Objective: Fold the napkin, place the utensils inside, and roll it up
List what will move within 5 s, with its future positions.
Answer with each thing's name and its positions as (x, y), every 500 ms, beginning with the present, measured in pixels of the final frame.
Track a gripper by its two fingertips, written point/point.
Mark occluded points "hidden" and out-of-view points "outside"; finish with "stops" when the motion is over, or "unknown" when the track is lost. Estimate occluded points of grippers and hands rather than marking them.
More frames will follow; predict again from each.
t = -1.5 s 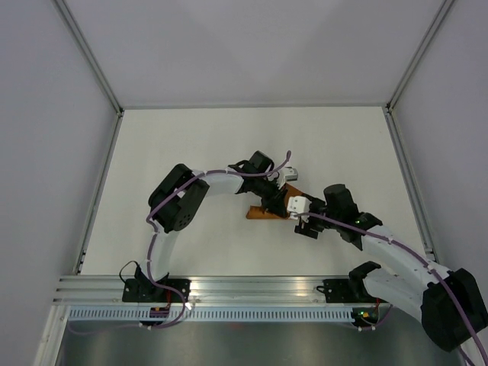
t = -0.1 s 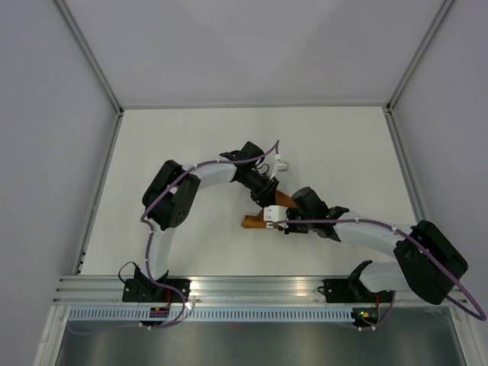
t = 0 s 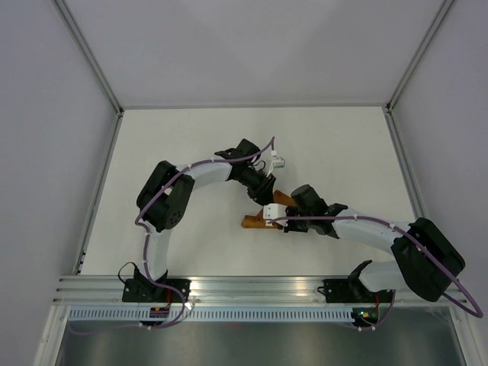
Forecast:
orange-brown cloth napkin: (278, 215) (279, 213) (280, 210) (280, 210) (281, 210) (283, 210) (285, 209) (286, 208) (285, 210) (283, 213) (281, 213)
robot's left gripper: (272, 206)/(274, 209) (248, 182)/(252, 185) (268, 209)/(272, 217) (276, 216)/(280, 228) (281, 217)/(282, 219) (285, 217)/(285, 217) (286, 215)/(286, 216) (287, 214)/(287, 214) (287, 216)/(287, 216) (285, 218)/(286, 220) (279, 213)/(281, 215)
robot's right gripper: (288, 224)/(288, 219) (286, 219)/(286, 215) (286, 217)/(286, 214) (286, 219)/(286, 217) (287, 219)/(287, 217) (289, 220)/(290, 214) (307, 201)/(311, 191) (308, 214)/(315, 198) (292, 226)/(294, 210) (291, 220)/(292, 214) (288, 219)/(288, 215)

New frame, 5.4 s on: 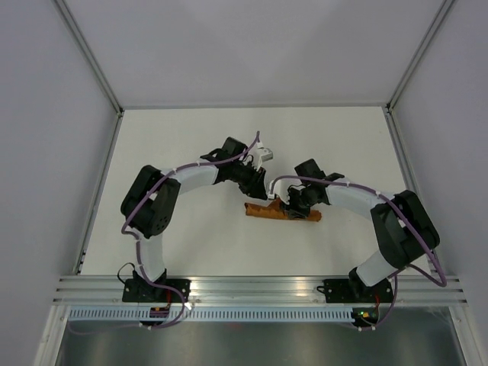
robot's left gripper: (265, 196)/(267, 198) (268, 198)/(271, 202) (277, 208)/(281, 218) (283, 208)/(285, 217) (286, 211)/(287, 216) (288, 210)/(289, 215) (288, 210)/(289, 213) (285, 214)/(285, 216) (284, 218)/(284, 220) (279, 210)/(281, 213) (262, 187)/(264, 190)
robot's right gripper: (289, 216)/(289, 212) (290, 213)/(290, 210) (289, 215)/(289, 213) (289, 216)/(289, 214) (290, 218)/(291, 212) (298, 197)/(302, 188) (312, 205)/(321, 190) (299, 225)/(303, 207) (293, 221)/(294, 211) stops

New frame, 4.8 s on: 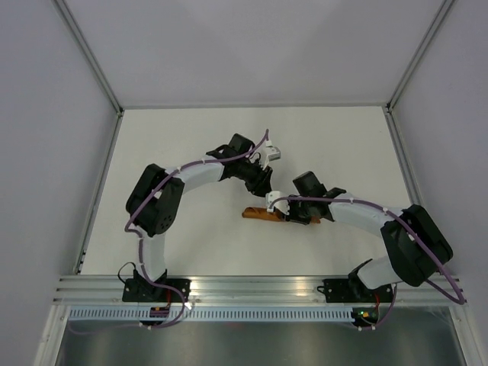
orange-brown cloth napkin: (281, 216) (281, 211) (282, 210) (283, 209) (284, 209) (286, 209) (289, 208) (290, 207) (286, 209) (284, 211) (283, 213)
robot's left gripper: (271, 195)/(273, 198) (251, 185)/(255, 189) (271, 206)/(276, 215) (278, 206)/(281, 217) (284, 210)/(284, 211) (286, 209)/(286, 210) (288, 208)/(288, 209) (291, 210)/(291, 211) (284, 210)/(284, 215) stops
robot's right gripper: (291, 219)/(291, 214) (292, 215)/(292, 211) (292, 213)/(292, 211) (292, 214)/(292, 212) (294, 214)/(294, 212) (294, 214)/(295, 208) (304, 194)/(308, 186) (311, 203)/(318, 188) (307, 194)/(315, 178) (305, 198)/(311, 182) (300, 199)/(305, 183)

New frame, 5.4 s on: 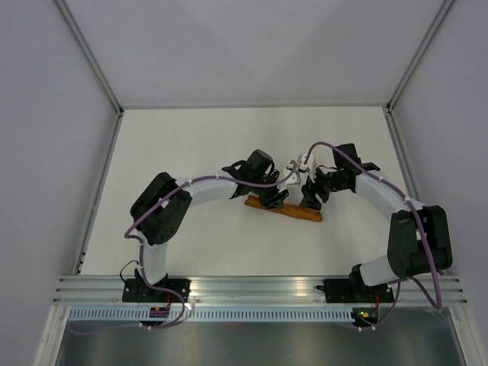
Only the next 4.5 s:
orange-brown cloth napkin: (284, 209) (284, 210) (284, 211) (286, 210) (290, 206) (293, 198) (293, 196) stops
robot's left gripper: (281, 198)/(283, 207) (280, 181)/(283, 190) (253, 195)/(256, 197) (256, 204)/(259, 204) (268, 186)/(271, 187) (278, 173)/(281, 174) (287, 169)/(291, 169) (284, 161)/(290, 162) (261, 157)/(268, 159) (224, 185)/(234, 189)
robot's right gripper: (299, 205)/(303, 190) (303, 204)/(306, 191) (306, 211)/(309, 202) (307, 215)/(310, 208) (306, 215)/(308, 209) (303, 210)/(305, 205) (299, 208)/(302, 204) (306, 196)/(309, 192) (346, 170)/(354, 165) (364, 167)/(378, 163)

